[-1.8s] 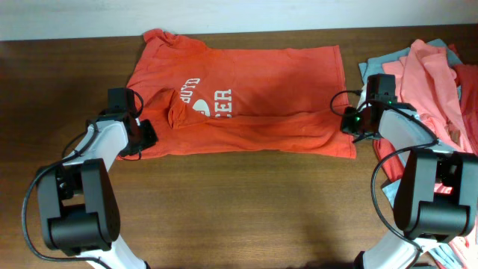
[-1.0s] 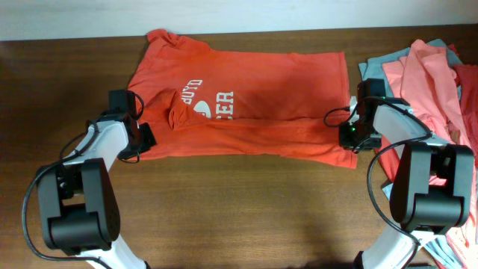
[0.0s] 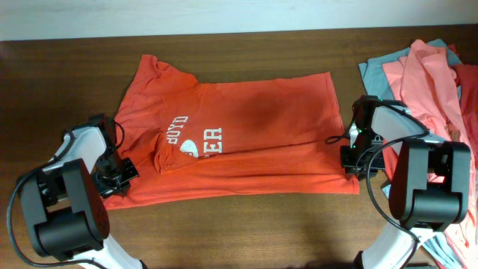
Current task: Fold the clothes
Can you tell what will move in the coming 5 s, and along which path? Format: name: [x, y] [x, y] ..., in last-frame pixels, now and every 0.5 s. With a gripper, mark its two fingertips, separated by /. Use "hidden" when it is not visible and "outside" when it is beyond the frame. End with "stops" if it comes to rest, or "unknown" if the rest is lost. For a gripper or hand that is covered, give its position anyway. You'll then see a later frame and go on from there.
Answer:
robot's left gripper: [125, 197]/[125, 197] [126, 206]/[126, 206] [113, 184]/[124, 178] [89, 114]/[118, 104] [111, 87]/[135, 81] [124, 88]/[145, 85] [148, 88]/[148, 88] [138, 91]/[138, 91] stops
robot's right gripper: [348, 179]/[359, 180] [346, 193]/[358, 194] [352, 148]/[370, 151] [362, 120]/[392, 123] [362, 121]/[391, 123] [362, 122]/[391, 125] [363, 117]/[390, 119] [337, 96]/[364, 97] [324, 82]/[348, 82] [319, 79]/[339, 80] [321, 82]/[321, 82]

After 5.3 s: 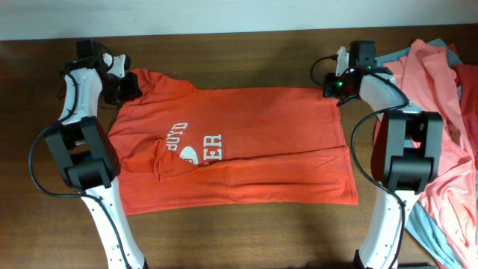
orange printed T-shirt: [226, 145] [231, 140] [229, 149] [233, 162] [232, 167] stops
robot's left gripper: [142, 93]/[142, 93] [129, 73]/[129, 73] [129, 87]/[129, 87] [125, 128]/[125, 128] [130, 158]/[130, 158] [128, 173]/[128, 173] [129, 183]/[129, 183] [126, 185]/[132, 183] [128, 174]/[135, 172] stops
robot's right gripper: [329, 89]/[329, 89] [349, 71]/[349, 71] [359, 112]/[359, 112] [360, 119]/[360, 119] [358, 151]/[358, 151] [354, 172]/[355, 172] [355, 172]/[365, 172] [352, 170]/[363, 170] [349, 163]/[364, 168] [339, 171]/[347, 174] [348, 171]/[348, 171]

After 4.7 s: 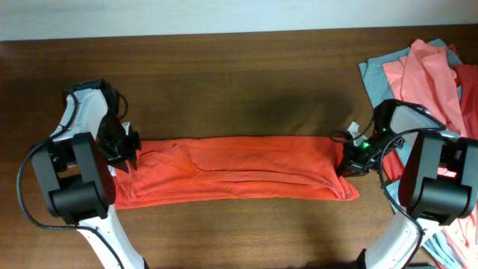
orange printed T-shirt: [231, 170] [229, 169] [228, 167] [220, 167] stops
robot's left gripper: [130, 171]/[136, 169] [128, 166]/[133, 164] [125, 163]/[131, 161] [126, 163]/[132, 160] [126, 162]/[132, 160] [126, 162]/[132, 160] [126, 162]/[132, 160] [126, 162]/[132, 160] [126, 162]/[132, 160] [123, 164]/[136, 159] [123, 164]/[138, 158]
robot's right gripper: [337, 175]/[338, 175] [370, 150]/[370, 150] [299, 140]/[300, 140] [245, 161]/[245, 161] [239, 158]/[239, 158] [230, 156]/[245, 149] [247, 152]/[264, 145] [248, 156]/[252, 155] [234, 130]/[247, 124] [286, 116]/[309, 109] [256, 135]/[266, 131]

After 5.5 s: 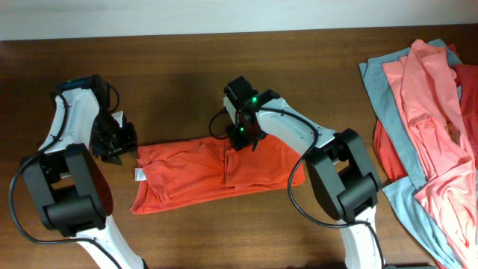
orange printed T-shirt: [220, 167] [220, 167] [219, 166] [219, 165] [198, 157] [172, 148] [170, 148] [174, 148] [177, 148] stops
robot's left gripper: [123, 163]/[138, 158] [120, 163]/[147, 153] [137, 178]/[161, 170] [158, 176]/[158, 176] [90, 148]/[90, 147] [136, 109]/[137, 109] [168, 123]/[170, 123] [166, 131]/[175, 132] [166, 127]/[182, 128] [176, 153]/[187, 153] [190, 175]/[199, 174]
robot's right gripper: [232, 145]/[245, 139] [290, 105]/[319, 97] [315, 114]/[344, 111] [315, 116]/[344, 112] [316, 119]/[345, 116] [317, 121]/[345, 117] stops

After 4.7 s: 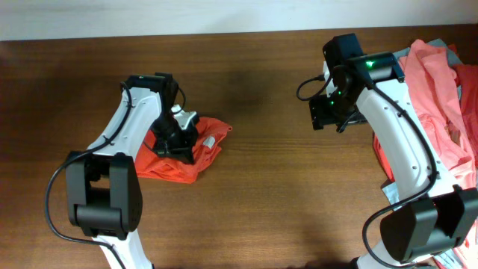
orange printed T-shirt: [177, 148] [179, 149] [180, 149] [179, 149] [184, 153] [205, 160] [213, 163] [212, 163] [205, 166] [200, 168] [198, 175]
robot's left gripper: [193, 162]/[193, 162] [189, 166]/[201, 165] [136, 136]/[156, 134] [140, 147]/[156, 145] [139, 149]/[140, 149] [177, 162]/[185, 158] [173, 163]/[188, 160] [173, 164]/[184, 162] [164, 170]/[167, 170] [157, 179]/[170, 178] [156, 183]/[171, 182]

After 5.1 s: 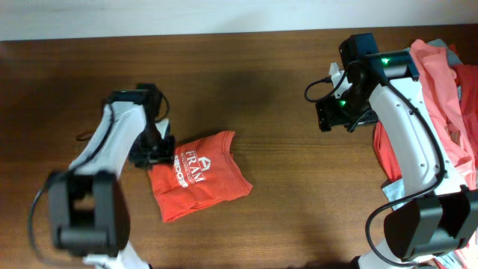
orange printed T-shirt: [198, 176] [198, 176] [199, 179] [203, 182] [209, 186] [189, 177] [153, 160] [116, 144] [98, 138] [93, 139] [90, 140]
robot's left gripper: [153, 169]/[172, 167] [156, 139]/[178, 144] [167, 161]/[187, 163] [174, 164]/[193, 163] [178, 170]/[194, 168] [190, 182]/[191, 182] [173, 146]/[174, 146] [95, 144]/[96, 144] [61, 163]/[68, 155] [34, 126]/[64, 104] [113, 94]/[152, 93]
robot's right gripper: [320, 127]/[349, 123] [321, 127]/[349, 124] [321, 128]/[349, 124] [321, 128]/[349, 124] [321, 128]/[349, 124] [321, 128]/[349, 124] [321, 129]/[349, 125] [321, 132]/[349, 128] [321, 132]/[349, 128] [319, 123]/[347, 120] [312, 105]/[349, 101]

